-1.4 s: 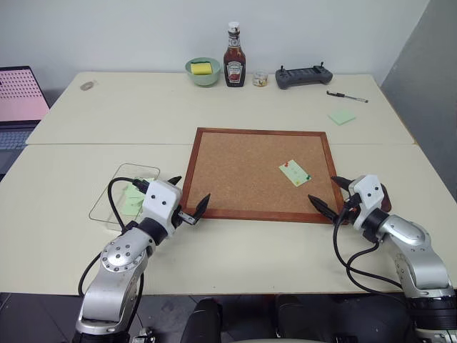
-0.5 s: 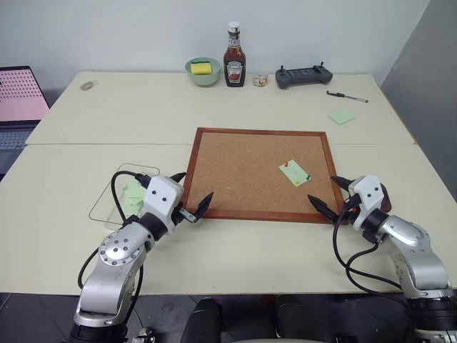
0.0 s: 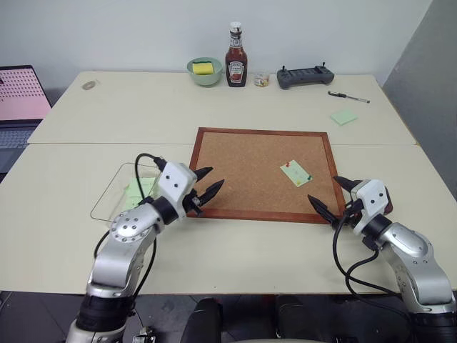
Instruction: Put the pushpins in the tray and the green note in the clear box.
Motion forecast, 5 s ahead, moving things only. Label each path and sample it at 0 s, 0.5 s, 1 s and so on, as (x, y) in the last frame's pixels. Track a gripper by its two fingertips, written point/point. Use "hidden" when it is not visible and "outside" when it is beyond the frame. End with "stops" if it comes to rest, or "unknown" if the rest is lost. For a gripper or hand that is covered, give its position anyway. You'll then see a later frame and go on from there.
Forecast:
red pushpin: (287, 164) (287, 164) (287, 164) (287, 165) (287, 165) (287, 165) (285, 163) (286, 154) (330, 161) (363, 182) (365, 193)
left gripper: (213, 168)/(224, 179) (231, 175)/(239, 182) (250, 181)/(253, 185) (263, 187)/(264, 188) stops
right gripper: (308, 194)/(333, 177) (297, 185)/(320, 169) (286, 176)/(307, 160) (278, 170)/(296, 156) (282, 168)/(290, 161) (284, 166)/(287, 163) (283, 163)/(285, 161) (284, 154)/(286, 152) (328, 161)/(330, 159) (361, 183)/(363, 180) (351, 193)/(358, 184)

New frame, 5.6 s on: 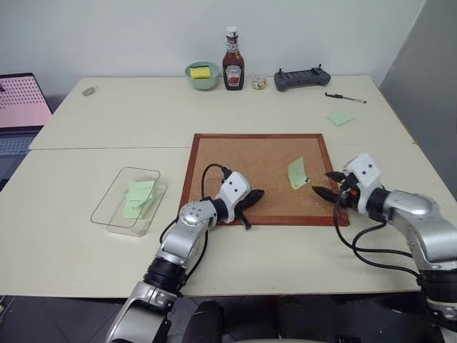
green pushpin: (307, 179) (307, 179) (307, 179) (311, 172) (348, 180) (369, 191) (369, 193) hidden hidden hidden hidden
right gripper: (311, 186)/(325, 174) (302, 183)/(308, 176) (304, 180)/(306, 177) (309, 172)/(311, 170) (346, 180)/(348, 178) (368, 192)/(370, 190) (352, 192)/(362, 180) (314, 188)/(328, 172) (291, 190)/(301, 177) (293, 187)/(297, 181) (291, 182)/(293, 179)

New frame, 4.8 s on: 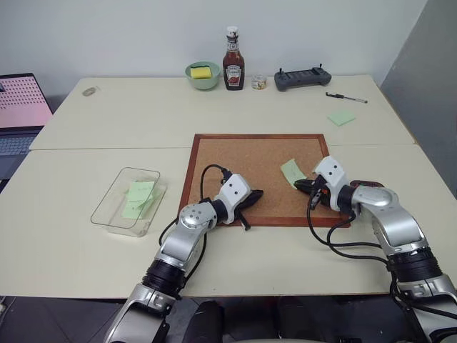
yellow pushpin: (296, 184) (289, 177) (283, 170) (276, 171) (273, 173) (273, 172) (275, 164) (279, 154) (323, 164) (360, 184) (366, 193)
green paper note: (293, 174) (287, 165) (280, 157) (273, 156) (269, 158) (266, 159) (264, 158) (262, 162) (256, 167) stops
left gripper: (263, 191)/(264, 192) (254, 176)/(263, 179) (246, 162)/(263, 167) (256, 154)/(275, 156) (271, 153)/(282, 153) (273, 152)/(276, 153) (271, 150)/(273, 151) (265, 148)/(267, 149) (257, 149)/(259, 150) stops
right gripper: (293, 184)/(296, 182) (287, 178)/(289, 175) (281, 171)/(283, 168) (274, 171)/(275, 169) (271, 174)/(272, 171) (271, 173)/(272, 170) (273, 165)/(274, 162) (278, 154)/(279, 152) (321, 164)/(324, 162) (359, 184)/(361, 181) (363, 193)/(367, 186)

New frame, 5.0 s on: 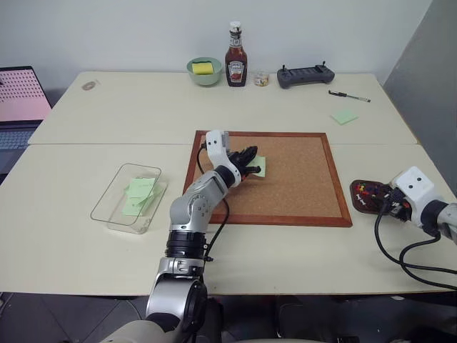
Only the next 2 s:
green paper note: (254, 165) (254, 165) (234, 153) (169, 165) (136, 185)
left gripper: (256, 146)/(258, 147) (256, 146)/(257, 147) (236, 131)/(238, 132) (171, 139)/(174, 140) (120, 161)/(127, 163)
right gripper: (363, 193)/(367, 186) (359, 202)/(374, 184) (329, 188)/(346, 163) (277, 193)/(288, 161) (248, 200)/(253, 166)

